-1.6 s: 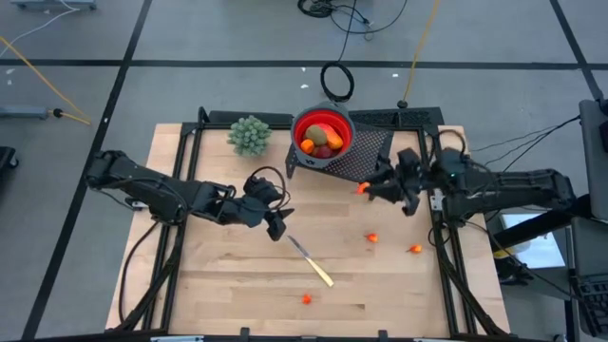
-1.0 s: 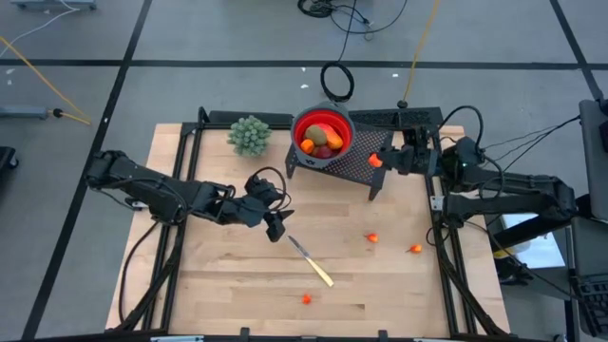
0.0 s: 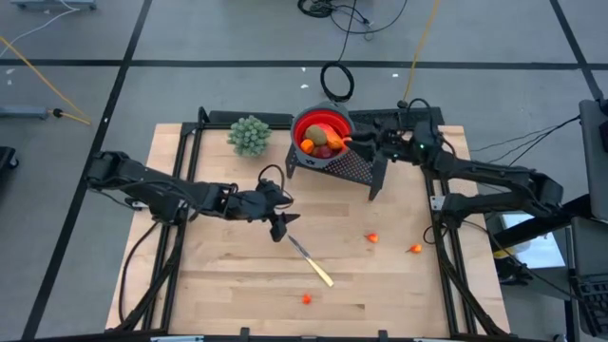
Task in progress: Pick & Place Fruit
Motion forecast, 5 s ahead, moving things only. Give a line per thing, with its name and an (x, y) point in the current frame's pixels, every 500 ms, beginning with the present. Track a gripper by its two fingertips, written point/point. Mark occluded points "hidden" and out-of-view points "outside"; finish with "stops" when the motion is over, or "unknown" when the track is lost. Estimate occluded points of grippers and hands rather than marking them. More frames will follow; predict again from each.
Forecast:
small red-orange fruit: (348, 142) (343, 137) (338, 133) (338, 135) (338, 136) (337, 143) (336, 148) stops
robot's left gripper: (295, 201)/(301, 215) (286, 186)/(291, 199) (265, 173)/(269, 186) (253, 174)/(256, 187) (251, 176)/(254, 190) (252, 176)/(254, 190) (252, 178)/(254, 192) (252, 178)/(254, 192) (253, 184)/(253, 198) stops
robot's right gripper: (344, 140)/(345, 136) (341, 132)/(343, 128) (334, 131)/(336, 126) (333, 135)/(335, 129) (333, 136)/(335, 131) (333, 137)/(336, 131) (333, 139)/(337, 129) (342, 140)/(343, 134) (351, 148)/(351, 148) (355, 174)/(355, 174) (368, 206)/(368, 206)

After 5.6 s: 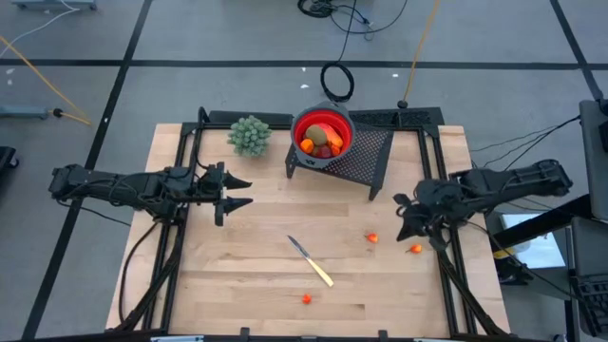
small red-orange fruit: (415, 249) (415, 249) (415, 249) (415, 249) hidden hidden hidden hidden (401, 252) (391, 252) (389, 250)
robot's right gripper: (397, 241)/(397, 241) (410, 251)/(410, 251) (424, 252)/(423, 251) (425, 256)/(422, 243) (424, 255)/(421, 239) (418, 256)/(416, 241) (417, 251)/(416, 241) (416, 250)/(416, 244) (400, 257)/(399, 251) (395, 253)/(392, 247) (391, 255)/(389, 249)

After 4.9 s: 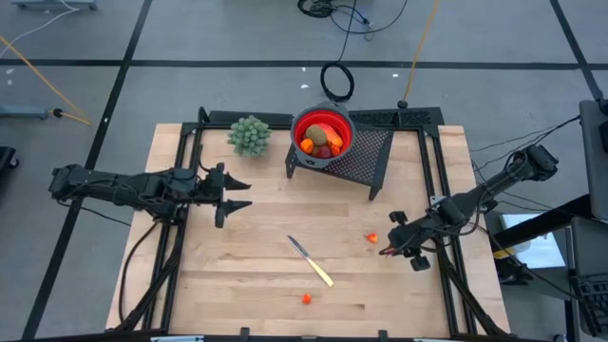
small red-orange fruit: (390, 251) (381, 246) (362, 219) (351, 196) (348, 183) (332, 173) (342, 124) (339, 128) (337, 132) (336, 139) (338, 142)
robot's right gripper: (392, 255)/(389, 249) (380, 252)/(379, 246) (352, 225)/(353, 220) (347, 197)/(346, 193) (343, 186)/(343, 181) (327, 176)/(328, 168) (336, 126)/(340, 120) (331, 122)/(336, 118) (333, 135)/(337, 131) (329, 143)/(334, 137) (328, 141)/(333, 136)

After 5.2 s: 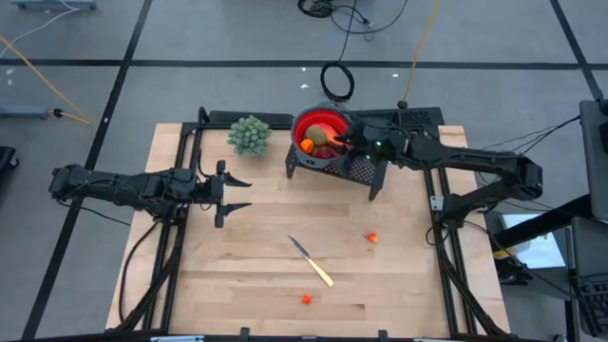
robot's left gripper: (252, 186)/(252, 203) (252, 186)/(252, 203) (252, 186)/(252, 203) (252, 186)/(252, 203) (249, 194)/(247, 211) (242, 199)/(238, 216) stops
robot's right gripper: (329, 144)/(333, 138) (337, 186)/(337, 185) (353, 224)/(353, 224) (360, 238)/(360, 238) (364, 238)/(364, 235) (365, 240)/(367, 232) (367, 242)/(370, 235) (368, 243)/(370, 235) (365, 235)/(368, 229) stops

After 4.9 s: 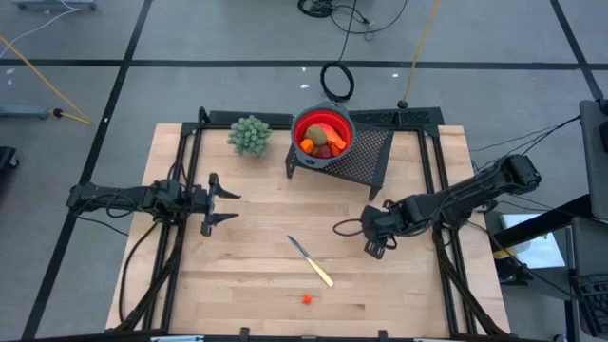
robot's right gripper: (369, 237)/(372, 231) (370, 238)/(373, 231) (370, 236)/(373, 230) (368, 236)/(371, 230) (367, 237)/(370, 231) (369, 241)/(372, 235) (368, 239)/(371, 234) (365, 241)/(368, 236) (368, 238)/(368, 237) (359, 239)/(359, 239) (324, 222)/(324, 222)

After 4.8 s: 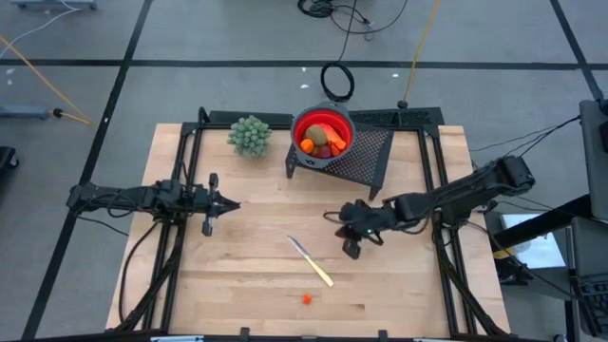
small red-orange fruit: hidden (323, 210) (320, 195) (318, 180) (318, 172) (322, 156) (329, 136) (330, 133) stops
robot's right gripper: (336, 234)/(336, 234) (315, 204)/(315, 204) (313, 177)/(313, 177) (314, 169)/(314, 169) (314, 169)/(314, 169) (318, 148)/(318, 148) (329, 122)/(329, 122) (334, 119)/(334, 119) (330, 113)/(330, 113) (327, 119)/(327, 119) (329, 122)/(329, 122)

